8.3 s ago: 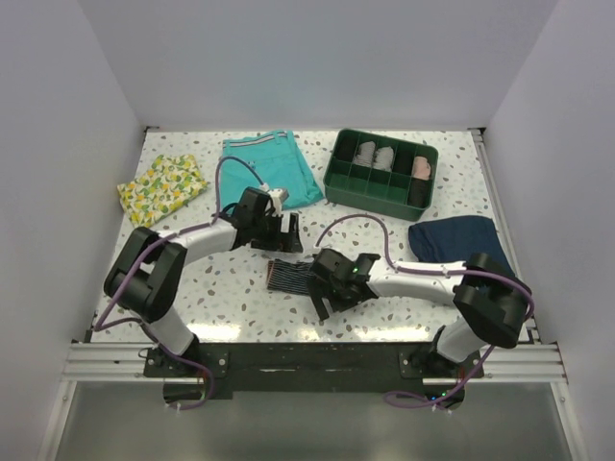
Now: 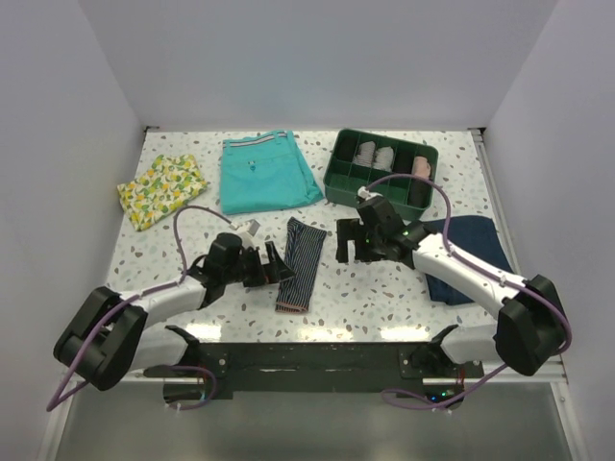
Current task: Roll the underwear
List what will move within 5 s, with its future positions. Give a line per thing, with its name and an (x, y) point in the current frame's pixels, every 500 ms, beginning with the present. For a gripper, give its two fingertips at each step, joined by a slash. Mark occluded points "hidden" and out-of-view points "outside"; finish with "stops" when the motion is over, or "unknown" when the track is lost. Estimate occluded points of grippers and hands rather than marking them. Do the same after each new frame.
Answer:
robot's left gripper: (270, 277)/(293, 274) (268, 280)/(290, 277) (266, 283)/(288, 282) (264, 285)/(286, 284) (266, 282)/(288, 281) (269, 283)/(287, 282) (276, 287)/(289, 287) (282, 290)/(291, 290) (288, 291)/(288, 291) (291, 291)/(291, 291) (293, 292)/(294, 292)
robot's right gripper: (337, 256)/(368, 254) (338, 267)/(368, 265) (342, 273)/(373, 268) (344, 268)/(374, 263) (341, 275)/(370, 266) (335, 271)/(363, 262) (332, 285)/(358, 271) (319, 292)/(344, 273) (313, 313)/(332, 284) (302, 323)/(310, 295) (300, 321)/(306, 297)

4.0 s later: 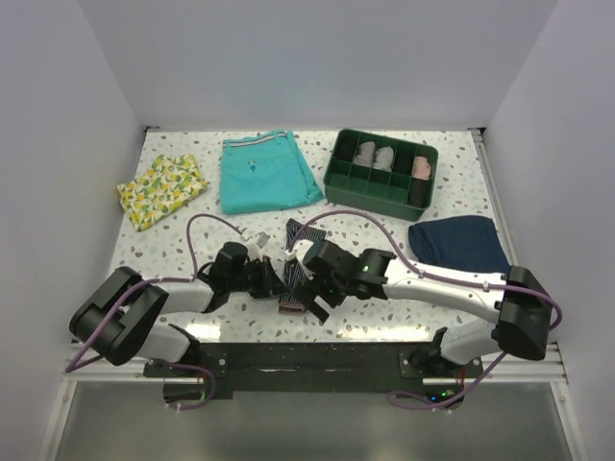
robot's left gripper: (287, 292)/(288, 291) (291, 291)/(291, 291) (293, 292)/(294, 292) (293, 292)/(294, 292) (293, 292)/(294, 292) (284, 290)/(289, 289) (253, 283)/(270, 278) (238, 289)/(256, 283) (238, 289)/(256, 283) (240, 289)/(257, 284) (260, 291)/(276, 289)
robot's right gripper: (314, 310)/(333, 283) (302, 322)/(311, 294) (300, 322)/(306, 296) (304, 317)/(308, 299) (305, 311)/(307, 302) (301, 311)/(302, 305) (296, 315)/(297, 309) (290, 300)/(292, 295) (288, 315)/(292, 307) (287, 326)/(294, 306) (294, 318)/(306, 294)

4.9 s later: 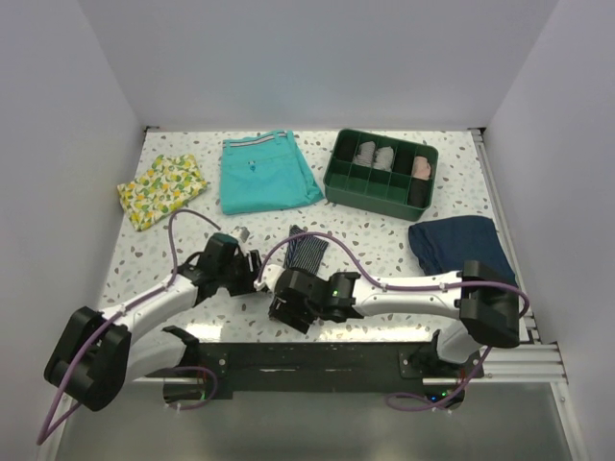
robot's left gripper: (256, 289)/(272, 286) (269, 298)/(283, 296) (276, 301)/(283, 299) (278, 301)/(282, 300) (278, 301)/(282, 300) (276, 299)/(283, 298) (245, 288)/(267, 281) (235, 292)/(258, 283) (240, 292)/(261, 284) (252, 293)/(269, 288) (256, 294)/(272, 291)
robot's right gripper: (294, 319)/(305, 295) (295, 319)/(307, 294) (291, 328)/(300, 302) (288, 331)/(292, 304) (289, 320)/(292, 304) (292, 315)/(293, 311) (287, 323)/(288, 320) (285, 316)/(286, 313) (284, 311)/(286, 309) stops

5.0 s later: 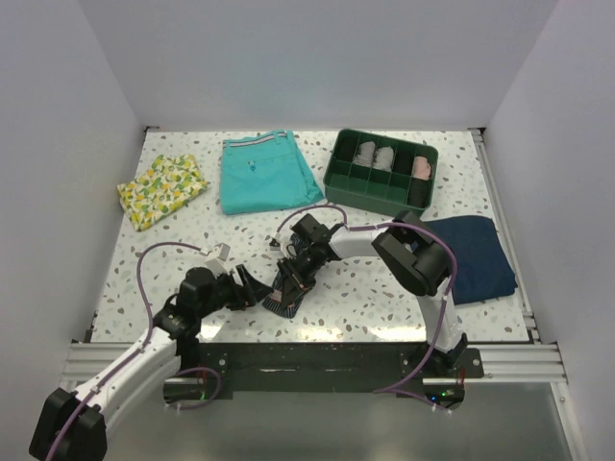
dark striped underwear: (293, 277) (294, 276) (295, 275) (297, 272) (302, 271) (313, 269) (321, 268) (325, 268) stops
robot's left gripper: (256, 292)/(272, 289) (256, 292)/(271, 290) (260, 295)/(275, 294) (266, 292)/(278, 292) (275, 291)/(280, 291) (295, 286)/(295, 286) (303, 286)/(304, 286) stops
robot's right gripper: (284, 306)/(285, 306) (284, 305)/(286, 305) (286, 304)/(288, 304) (288, 302)/(289, 302) (289, 302)/(290, 302) (296, 294)/(305, 290) (302, 291)/(313, 278) (315, 292)/(328, 279) (318, 297)/(330, 283) (313, 312)/(322, 296) (313, 310)/(322, 294)

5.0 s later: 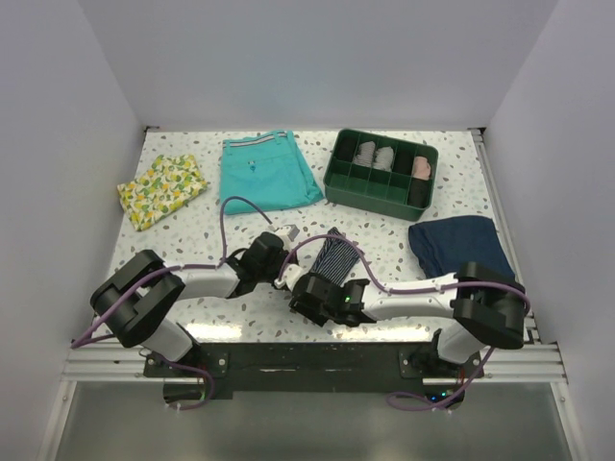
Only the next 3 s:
dark striped underwear: (330, 266) (330, 266) (324, 269) (319, 272) (313, 278) (306, 285) (306, 285)
robot's left gripper: (306, 285)/(306, 285) (306, 285)/(306, 285) (302, 285)/(304, 286) (251, 275)/(271, 272) (247, 282)/(267, 280) (256, 281)/(275, 281) (269, 283)/(286, 285)
robot's right gripper: (313, 310)/(322, 294) (313, 306)/(322, 293) (314, 302)/(317, 299) (305, 309)/(308, 306) (299, 308)/(302, 306) (294, 310)/(296, 310) (296, 310)/(298, 310)

